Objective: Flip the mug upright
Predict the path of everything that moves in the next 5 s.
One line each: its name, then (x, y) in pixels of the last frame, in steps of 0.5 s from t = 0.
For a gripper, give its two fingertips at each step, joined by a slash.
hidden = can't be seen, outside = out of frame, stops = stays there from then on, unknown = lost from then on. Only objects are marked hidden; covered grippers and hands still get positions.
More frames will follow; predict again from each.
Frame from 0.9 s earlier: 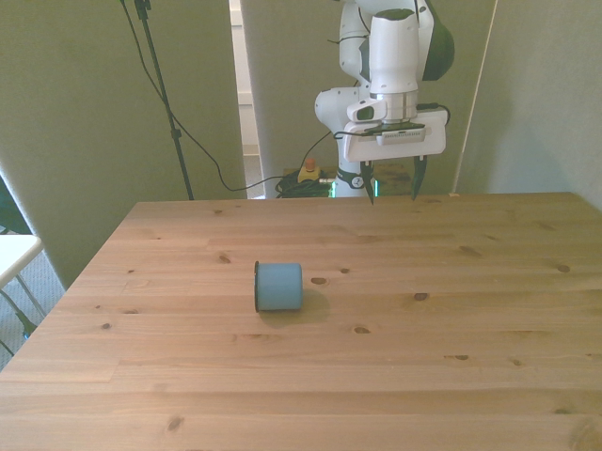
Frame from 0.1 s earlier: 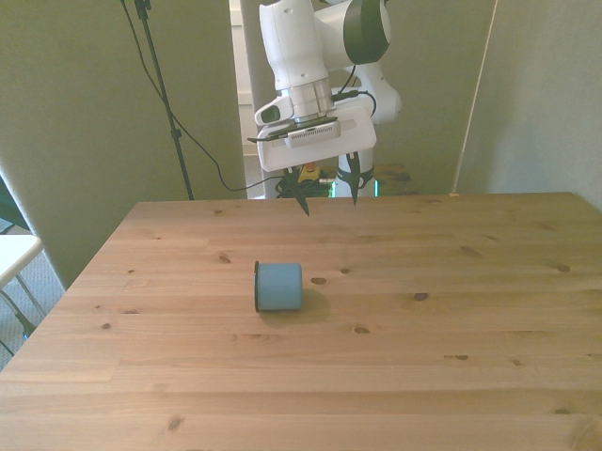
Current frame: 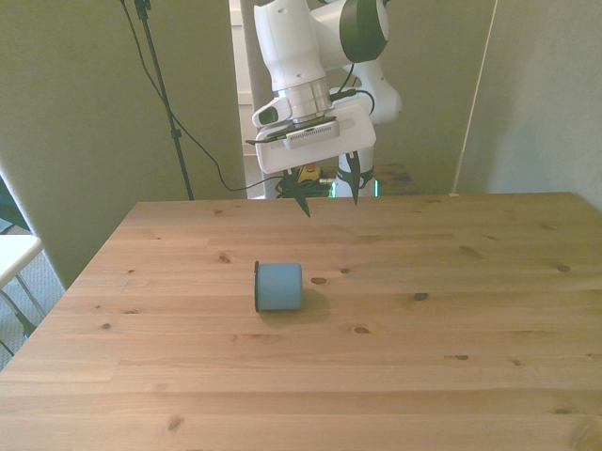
blue enamel mug: (278, 287) (278, 287) (278, 287) (278, 287) (279, 287) (279, 287) (280, 287) (298, 286) (309, 282) (301, 275) (302, 269)
gripper: (308, 213)/(351, 202) (238, 252)/(279, 237) (226, 273)/(266, 255) (245, 282)/(281, 258) (270, 284)/(300, 254) (280, 286)/(308, 255) (285, 284)/(310, 250) (294, 279)/(309, 261) (301, 271)/(308, 264) (297, 264)/(297, 264) (313, 241)/(313, 241)

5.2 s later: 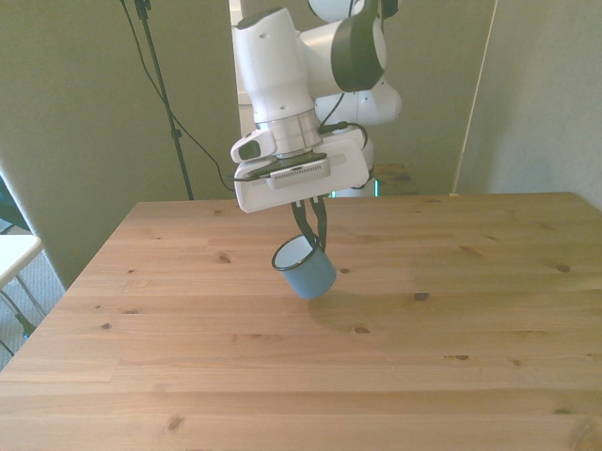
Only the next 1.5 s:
blue enamel mug: (305, 267) (294, 270) (282, 278) (278, 285)
gripper: (318, 248)/(318, 248) (313, 252)/(313, 252) (300, 273)/(300, 273) (300, 274)/(300, 274)

